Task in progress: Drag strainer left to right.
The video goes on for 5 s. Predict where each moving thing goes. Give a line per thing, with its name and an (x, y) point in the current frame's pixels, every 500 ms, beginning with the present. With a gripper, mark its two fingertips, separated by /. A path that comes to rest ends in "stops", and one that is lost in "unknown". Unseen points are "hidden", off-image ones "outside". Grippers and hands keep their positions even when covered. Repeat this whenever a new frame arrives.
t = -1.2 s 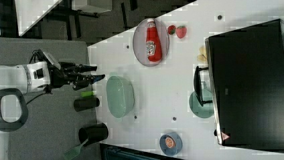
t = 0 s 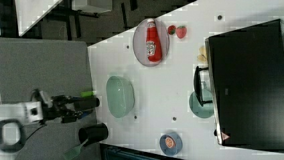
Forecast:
green oval strainer: (120, 96) (120, 96) (120, 96) (120, 96) (121, 96) (125, 96) (129, 97) (134, 98) (142, 97) (151, 96) (159, 95)
black robot gripper: (84, 99)/(92, 111) (98, 98)/(104, 111) (112, 97)/(115, 111) (120, 94)/(123, 108) (123, 87)/(126, 104) (128, 87)/(130, 106) (133, 88)/(135, 107) (139, 89)/(140, 108) (148, 87)/(149, 107) (157, 85)/(158, 105) (166, 83)/(167, 104)

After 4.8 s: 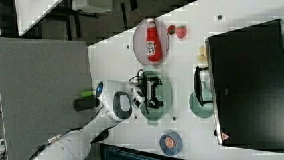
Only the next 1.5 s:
green oval strainer: (156, 95) (164, 94) (169, 94) (170, 95)
black robot gripper: (162, 84)/(163, 104) (172, 82)/(173, 104) (172, 85)/(174, 105) (159, 91)/(162, 109)

